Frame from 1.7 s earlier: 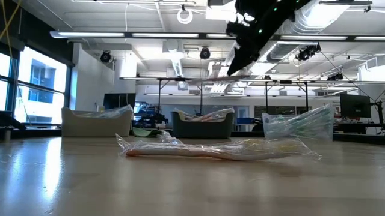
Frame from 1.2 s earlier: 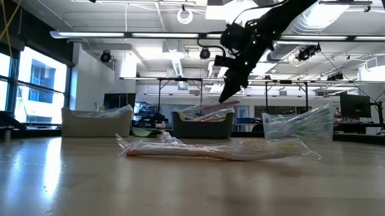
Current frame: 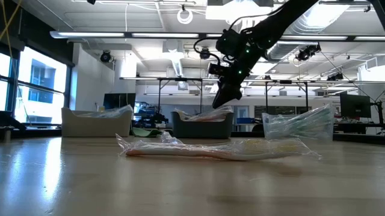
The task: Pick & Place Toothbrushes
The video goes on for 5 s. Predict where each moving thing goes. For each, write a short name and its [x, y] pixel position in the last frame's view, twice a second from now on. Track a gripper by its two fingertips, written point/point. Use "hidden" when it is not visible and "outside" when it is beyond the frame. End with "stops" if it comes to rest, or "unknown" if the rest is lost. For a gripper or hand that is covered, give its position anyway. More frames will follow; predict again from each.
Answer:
wrapped pink and white toothbrush: [208, 144] [208, 144] [208, 144] [208, 144] [208, 144] [208, 144] [206, 143] [199, 140] stops
robot's right gripper: [215, 107]/[214, 105] [207, 78]/[208, 77] [190, 55]/[190, 57] [184, 45]/[184, 49] [174, 73]/[174, 74] [175, 140]/[175, 140] [194, 138]/[194, 138] [212, 130]/[212, 130] [212, 119]/[212, 119] [192, 107]/[196, 109] [191, 117]/[196, 119]

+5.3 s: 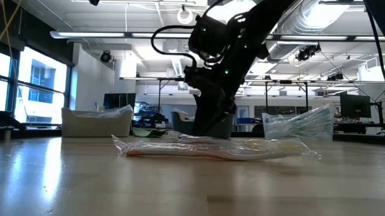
wrapped pink and white toothbrush: [199, 140] [199, 140] [202, 134] [208, 108] [215, 63] [217, 50] [211, 67] [203, 88] [200, 99] [200, 106] [201, 115]
robot's right gripper: [194, 132]/[200, 133] [196, 143]/[201, 142] [198, 143]/[199, 143] [198, 103]/[198, 103] [210, 46]/[210, 46] [214, 47]/[214, 47] [206, 61]/[206, 61] [196, 85]/[196, 85] [197, 99]/[197, 99] [198, 104]/[197, 103] [202, 106]/[200, 100]

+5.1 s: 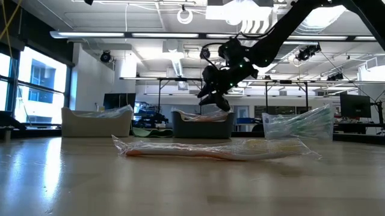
robot's left gripper: outside outside outside outside outside outside outside outside outside [133, 4]/[133, 4] [134, 6]/[134, 6]
robot's right gripper: [200, 103]/[199, 97] [197, 90]/[196, 87] [200, 79]/[200, 77] [200, 75]/[200, 74] [206, 85]/[205, 84] [201, 76]/[200, 77] [202, 64]/[201, 67] [203, 111]/[201, 112] [198, 145]/[195, 144] [198, 141]/[195, 141] [192, 140]/[190, 140]

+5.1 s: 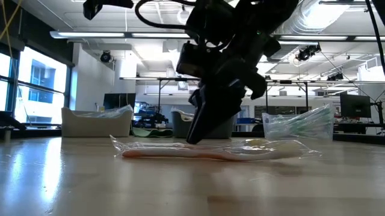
wrapped toothbrush with yellow bristles: [196, 148] [196, 148] [196, 148] [196, 148] [192, 146] [187, 143] stops
robot's left gripper: [134, 6]/[134, 6] [133, 8]/[133, 8] [133, 8]/[133, 8] [133, 8]/[133, 8] [132, 8]/[132, 8] [132, 9]/[132, 9] [131, 11]/[131, 11] stops
robot's right gripper: [193, 140]/[191, 140] [199, 144]/[196, 143] [198, 121]/[197, 121] [200, 134]/[200, 134] [199, 151]/[199, 151] [189, 144]/[189, 144] [187, 120]/[187, 120] [187, 106]/[187, 106] [184, 104]/[184, 104] [181, 101]/[181, 103] [187, 136]/[186, 137]

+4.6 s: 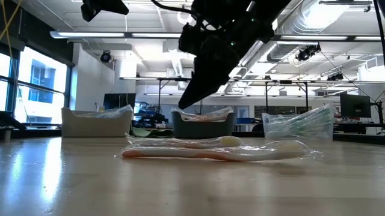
wrapped toothbrush with yellow bristles: [186, 143] [186, 143] [182, 142] [185, 125] [196, 89] [199, 73] [198, 81] [196, 96] [198, 106] [199, 111] [200, 114]
robot's left gripper: [129, 13]/[129, 13] [129, 13]/[129, 13] [129, 12]/[129, 12] [133, 6]/[133, 6] outside [134, 0]/[134, 0] [135, 5]/[135, 5] stops
robot's right gripper: [182, 104]/[182, 106] [186, 139]/[185, 139] [184, 154]/[184, 152] [188, 138]/[188, 138] [192, 83]/[192, 83] [198, 76]/[198, 76] [198, 76]/[199, 76] [190, 92]/[190, 92] [198, 104]/[198, 104] [198, 108]/[198, 107] [199, 110]/[198, 106]

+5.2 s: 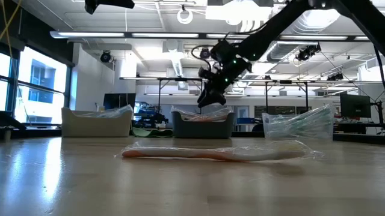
wrapped orange and white toothbrush: [216, 154] [216, 154] [216, 154] [216, 154] [216, 154] [216, 154] [217, 154] [221, 154] [219, 136] [213, 106] [206, 77]
robot's left gripper: [135, 6]/[135, 6] [135, 6]/[135, 6] [135, 5]/[135, 5] [135, 3]/[135, 3] outside stops
robot's right gripper: [199, 106]/[199, 102] [188, 82]/[189, 81] [173, 73]/[174, 74] [166, 72]/[166, 73] [166, 72]/[166, 73] [192, 70]/[191, 71] [211, 106]/[203, 108] [252, 143]/[233, 143] [255, 159]/[239, 156] [243, 155]/[242, 155] [224, 89]/[224, 89]

